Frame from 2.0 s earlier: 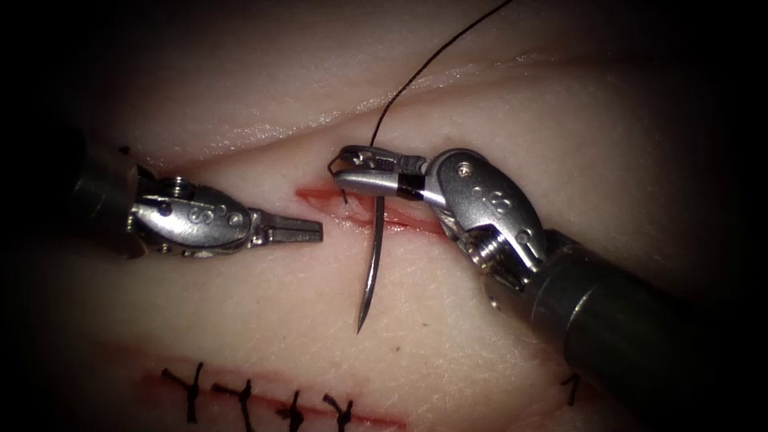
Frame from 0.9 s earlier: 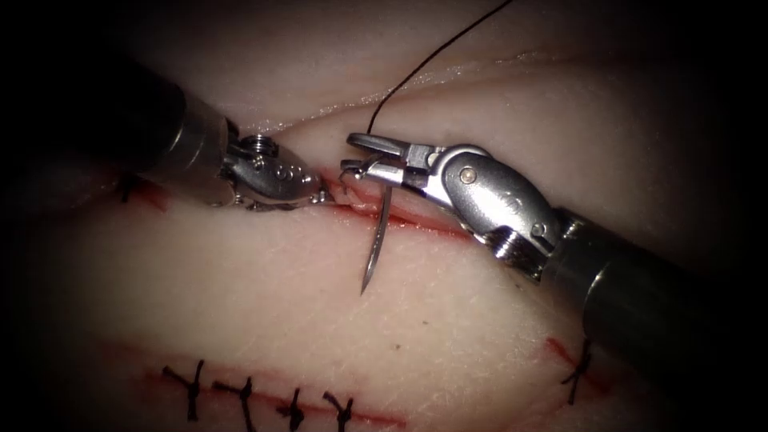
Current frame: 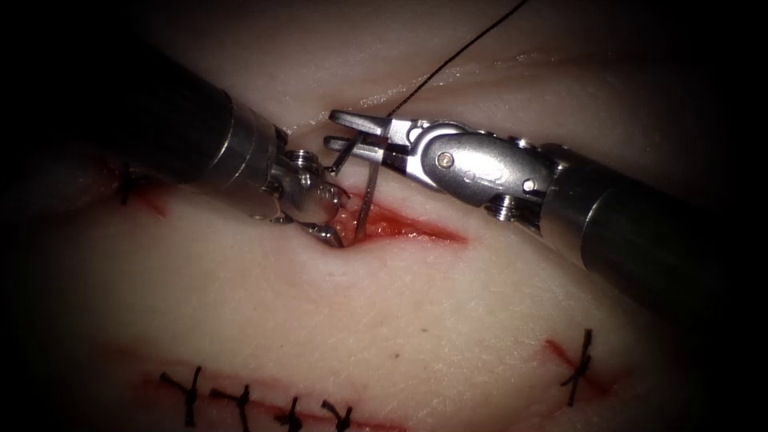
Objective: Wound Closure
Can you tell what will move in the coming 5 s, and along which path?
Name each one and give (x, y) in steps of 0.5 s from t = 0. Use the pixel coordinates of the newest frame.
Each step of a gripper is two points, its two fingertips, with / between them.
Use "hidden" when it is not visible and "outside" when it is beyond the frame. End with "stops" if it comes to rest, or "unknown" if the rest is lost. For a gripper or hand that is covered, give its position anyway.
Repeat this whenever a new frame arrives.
curved metal suture needle: (366, 210) (349, 218) (349, 206) (360, 201) (354, 198) (351, 198) (350, 204) (343, 211) (341, 214) (339, 224) (336, 238)
black suture thread: (419, 89) (422, 102) (425, 99) (424, 95) (421, 94) (420, 95) (417, 98) (405, 103) (395, 107) (396, 115) (407, 129)
left gripper: (348, 198)/(341, 245) (330, 214)/(326, 244) (309, 216)/(306, 253) (333, 269)/(333, 289) (333, 281)/(333, 293) (325, 282)/(325, 291) (320, 286)/(320, 296) (315, 289)/(315, 300) (310, 291)/(310, 301) (304, 297)/(304, 306) (295, 305)/(294, 315)
right gripper: (330, 115)/(325, 142) (317, 138)/(311, 163) (327, 127)/(320, 152) (342, 116)/(334, 141) (341, 108)/(332, 132) (340, 104)/(332, 126) (340, 106)/(332, 129) (335, 108)/(326, 130) (334, 112)/(326, 132) (328, 131)/(320, 150) (321, 158)/(315, 175)

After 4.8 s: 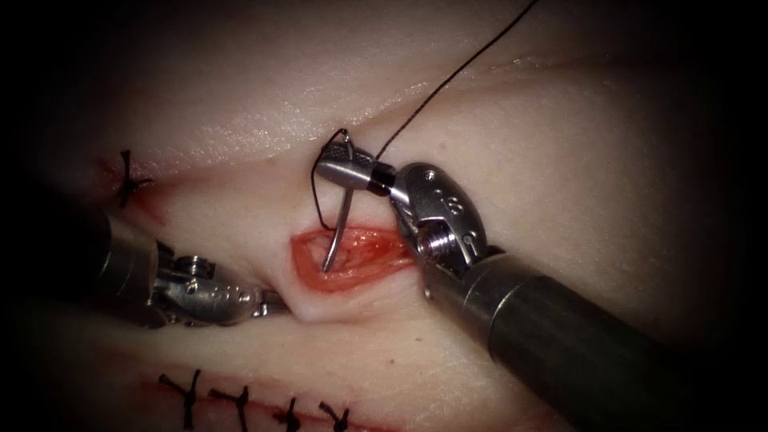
curved metal suture needle: (337, 235) (334, 243) (310, 264) (297, 285) (316, 256) (330, 217) (330, 215) (331, 214) (334, 212) (335, 220) (321, 243)
black suture thread: (404, 124) (411, 136) (408, 145) (401, 148) (410, 134) (426, 123) (430, 122) (422, 122) (418, 121) (413, 122) (411, 124)
left gripper: (296, 301)/(296, 311) (292, 311)/(291, 320) (293, 308)/(292, 318) (298, 302)/(298, 310) (306, 293)/(305, 304) (306, 282)/(305, 294) (309, 267)/(306, 297) (327, 257)/(320, 305) (342, 255)/(337, 290) (339, 257)/(337, 280) (320, 267)/(319, 291)
right gripper: (323, 150)/(317, 168) (318, 171)/(313, 185) (290, 205)/(284, 219) (264, 220)/(258, 239) (316, 173)/(308, 203) (389, 132)/(382, 162) (391, 144)/(383, 176) (388, 158)/(380, 191) (386, 168)/(378, 200) (378, 193)/(370, 235) (353, 229)/(345, 286)

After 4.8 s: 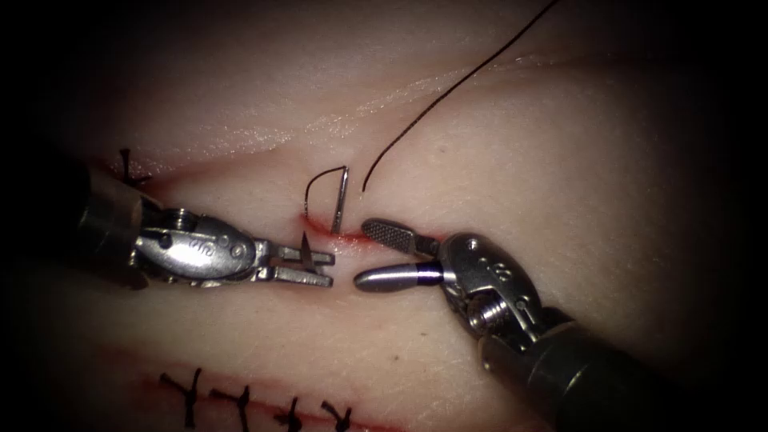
curved metal suture needle: (332, 234) (305, 256) (280, 287) (263, 339) (250, 324) (238, 308) (231, 306) (226, 306) (221, 315) (208, 337) (163, 314)
black suture thread: (412, 125) (410, 123) (409, 122) (404, 128) (389, 144) (374, 159) (368, 167) (367, 168) (357, 193) (335, 237) (318, 244)
left gripper: (334, 259)/(332, 283) (300, 279)/(298, 304) (269, 308)/(265, 334) (248, 359)/(242, 390) (226, 362)/(222, 395) (205, 364)/(202, 400) (194, 373)/(192, 410) (189, 373)/(189, 410) (193, 378)/(192, 411) (186, 408)/(187, 430) (142, 383)/(150, 405)
right gripper: (362, 226)/(355, 282) (338, 234)/(330, 292) (317, 239)/(307, 298) (312, 235)/(300, 292) (317, 234)/(305, 292) (323, 233)/(310, 292) (310, 229)/(295, 287) (301, 234)/(290, 272) (301, 281)/(297, 293) (278, 327)/(267, 361) (279, 301)/(260, 373)

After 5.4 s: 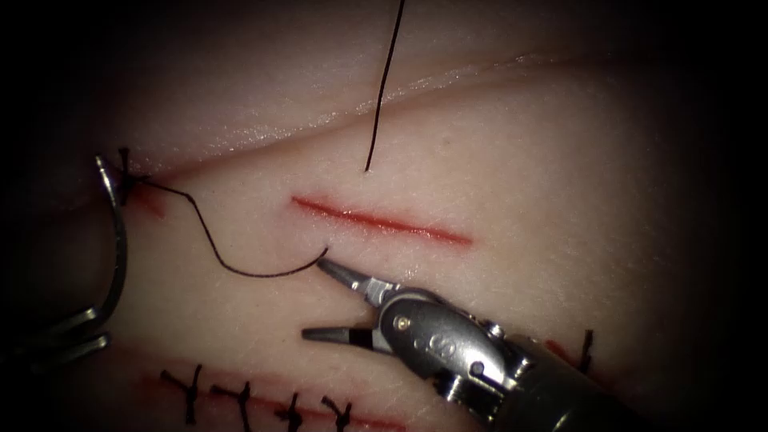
curved metal suture needle: (114, 260) (119, 263) (128, 254) (145, 254) (143, 249) (127, 232) (58, 202) (81, 204) (98, 213) (112, 217) (123, 218)
black suture thread: (302, 228) (302, 226) (305, 234) (302, 252) (295, 258) (289, 253) (266, 221) (264, 225) (269, 236) (268, 256) (267, 271)
left gripper: (97, 313)/(109, 340) (103, 316)/(113, 343) (114, 307)/(124, 334) (132, 307)/(144, 333) (130, 300)/(143, 326) (112, 281)/(125, 306) (41, 233)/(54, 256) (66, 241)/(81, 264) (84, 251)/(99, 273) (102, 256)/(117, 279) (118, 259)/(132, 283)
right gripper: (318, 262)/(301, 334) (309, 249)/(302, 276) (313, 269)/(312, 280) (287, 352)/(286, 363) (285, 356)/(281, 389) (318, 290)/(310, 360) (341, 268)/(331, 336) (317, 246)/(313, 269) (319, 279)/(317, 291) outside outside

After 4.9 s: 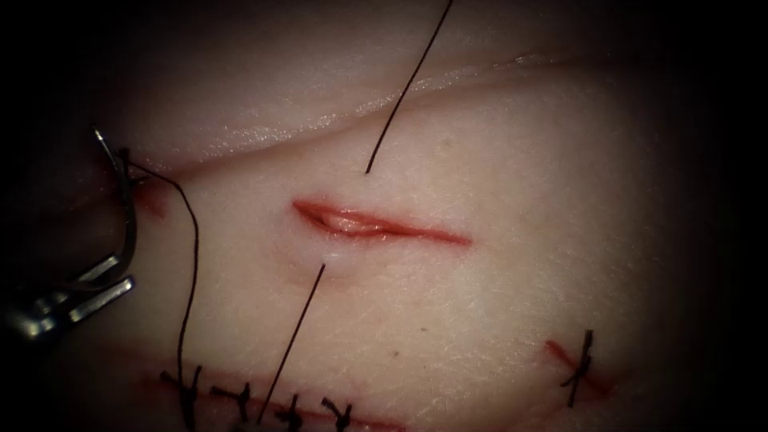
curved metal suture needle: (122, 218) (124, 218) (124, 221) (125, 224) (126, 225) (128, 226) (130, 228) (132, 231) stops
black suture thread: (266, 272) (270, 268) (270, 265) (269, 263) (261, 276) (256, 297) (262, 292) (257, 291) (251, 299) (232, 316) (237, 320)
left gripper: (118, 259)/(132, 283) (118, 259)/(133, 282) (119, 262)/(134, 285) (118, 265)/(134, 288) (119, 267)/(135, 289) (120, 268)/(137, 289) (122, 269)/(139, 290) (125, 272)/(142, 295) stops
right gripper: outside (283, 330)/(276, 404) (322, 259)/(314, 326) (317, 254)/(311, 296) (304, 332)/(302, 343) (282, 389)/(278, 420) (295, 319)/(287, 387) (316, 246)/(311, 299) (319, 292)/(317, 302) outside (270, 370)/(271, 430)

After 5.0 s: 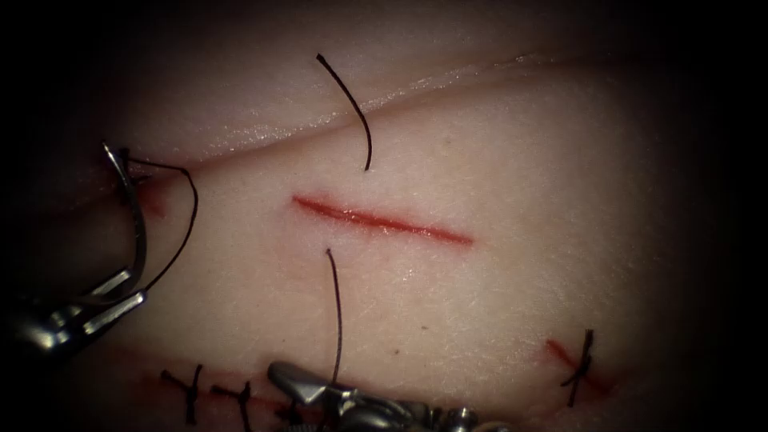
curved metal suture needle: (136, 233) (133, 232) (122, 224) (115, 201) (118, 171) (94, 176) (95, 209) (98, 204) stops
black suture thread: (238, 320) (245, 310) (250, 312) (249, 302) (238, 283) (233, 277) (229, 281) (229, 281) (229, 281) (238, 283) (257, 287)
left gripper: (130, 274)/(145, 296) (126, 273)/(142, 295) (114, 265)/(130, 288) (106, 238)/(120, 262) (110, 200)/(122, 226) (74, 182)/(103, 232) outside (157, 239)/(157, 268) (181, 254)/(174, 272) (194, 276)/(192, 283) (185, 271)/(184, 277)
right gripper: (270, 370)/(271, 430) (325, 306)/(322, 378) (388, 302)/(381, 378) (434, 286)/(423, 362) (419, 278)/(407, 349) (407, 279)/(398, 350) (401, 286)/(390, 357) (400, 295)/(389, 364) (399, 302)/(387, 373) (395, 305)/(382, 378) (392, 308)/(379, 382)

